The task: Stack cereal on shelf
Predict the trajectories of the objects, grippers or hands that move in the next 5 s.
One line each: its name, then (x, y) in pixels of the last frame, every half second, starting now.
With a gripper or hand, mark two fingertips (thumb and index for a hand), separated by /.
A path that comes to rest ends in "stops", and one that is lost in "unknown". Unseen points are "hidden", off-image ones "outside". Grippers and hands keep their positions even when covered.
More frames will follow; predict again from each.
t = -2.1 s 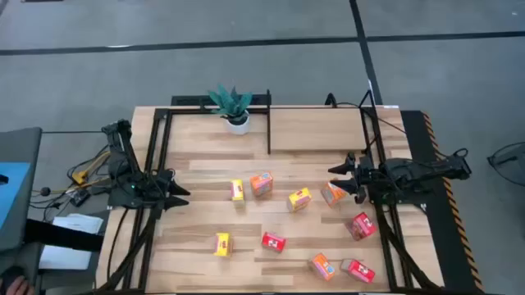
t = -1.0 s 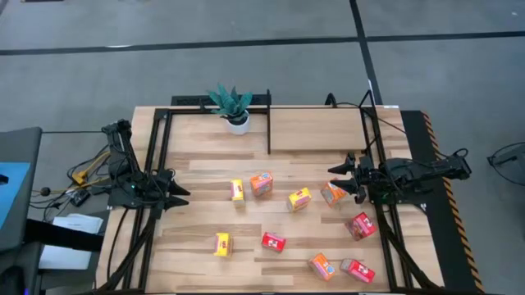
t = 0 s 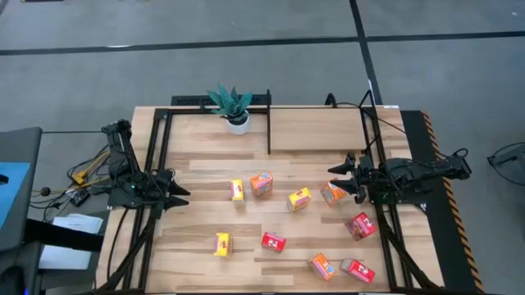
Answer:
robot's left gripper: (191, 195)/(189, 203) (191, 195)/(189, 203) (191, 195)/(189, 203) (191, 195)/(189, 203) (191, 195)/(189, 203) (191, 195)/(189, 203) (191, 195)/(189, 203) (191, 195)/(189, 203) (191, 195)/(189, 203) (192, 182)/(192, 192) (190, 171)/(190, 177)
robot's right gripper: (330, 181)/(328, 170) (330, 181)/(328, 170) (330, 181)/(328, 170) (330, 181)/(328, 170) (330, 181)/(328, 170) (330, 181)/(328, 170) (330, 181)/(328, 170) (330, 181)/(328, 170) (330, 181)/(328, 170) (332, 175)/(329, 168) (334, 163)/(330, 161)

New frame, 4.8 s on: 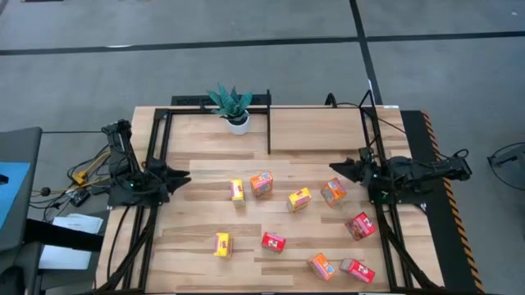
robot's left gripper: (190, 173)/(191, 179) (189, 169)/(189, 172) (186, 163)/(185, 165) (174, 139)/(167, 142) (172, 136)/(171, 143) (173, 137)/(172, 143) (175, 140)/(174, 146) stops
robot's right gripper: (333, 167)/(330, 164) (333, 159)/(331, 158) (363, 144)/(355, 138) (347, 167)/(351, 159) (344, 186)/(355, 178) (340, 186)/(350, 178) (337, 196)/(351, 184) (329, 191)/(345, 178) (326, 195)/(340, 182) (328, 196)/(342, 183) (332, 193)/(339, 186)

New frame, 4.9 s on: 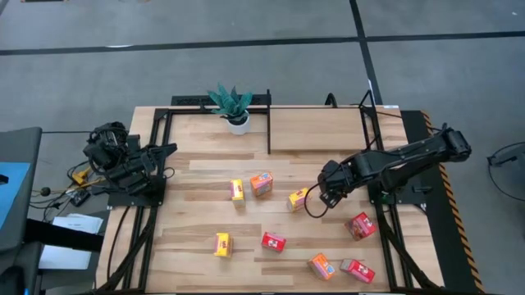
orange cereal box: (334, 192) (332, 167) (329, 135) (331, 113) (334, 110) stops
hand on the right: outside outside outside (389, 293)/(394, 286) (390, 289)/(393, 280) (389, 283)/(393, 273) (388, 281)/(395, 270) outside outside outside outside
robot's right gripper: (332, 194)/(340, 186) (332, 188)/(336, 182) (334, 132)/(337, 126) (335, 108)/(336, 102) (338, 109)/(339, 104) (336, 113)/(337, 106) (337, 114)/(341, 102) (337, 108)/(343, 94) (333, 113)/(333, 112) (342, 112)/(342, 112) (343, 111)/(343, 111)

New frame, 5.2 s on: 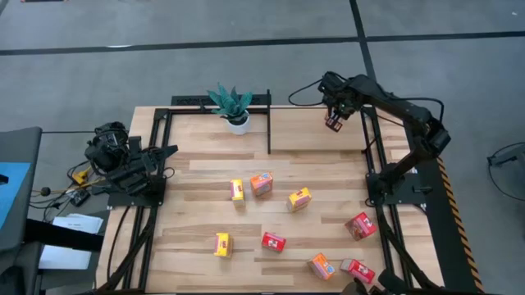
robot's right gripper: (344, 113)/(344, 113) (346, 112)/(346, 111) (347, 109)/(348, 108) (349, 107)/(349, 106) (351, 105)/(352, 104) (348, 134)/(351, 130) (350, 176)/(360, 166) (356, 210)/(368, 200) (364, 227)/(381, 215) (360, 234)/(375, 222) (359, 233)/(371, 223)

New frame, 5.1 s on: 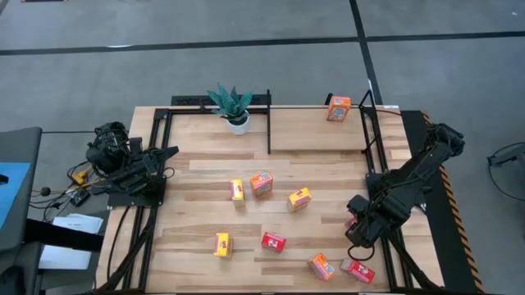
red cereal box: (361, 226) (358, 225) (341, 192) (323, 160) (318, 140) (315, 123) (313, 109) stops
hand on the right: outside outside outside outside outside outside (344, 284)/(351, 272) (344, 280)/(351, 269) (343, 277)/(350, 265) (344, 274)/(351, 262) (347, 275)/(357, 263)
robot's right gripper: (359, 233)/(370, 223) (358, 228)/(365, 222) (348, 217)/(352, 212) (331, 168)/(334, 162) (315, 119)/(317, 113) (315, 112)/(313, 106) (317, 110)/(316, 103) (316, 111)/(315, 104) (316, 111)/(314, 102) (315, 110)/(314, 99) (317, 107)/(316, 94)

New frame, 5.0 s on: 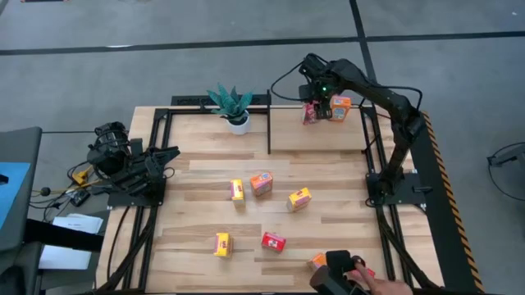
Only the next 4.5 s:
yellow cereal box: (299, 200) (299, 200) (299, 200) (299, 200) (299, 200) (299, 199) (297, 178) (290, 134) (287, 111) (287, 107)
hand on the right: (347, 275)/(357, 263) outside outside outside outside outside outside outside outside (316, 283)/(322, 273)
robot's right gripper: (317, 107)/(316, 94) (301, 131)/(299, 117) (299, 176)/(293, 162) (306, 202)/(299, 189) (303, 206)/(298, 192) (303, 203)/(299, 193) (301, 190)/(298, 183) (295, 131)/(294, 123) (288, 113)/(288, 106) (288, 109)/(288, 103)

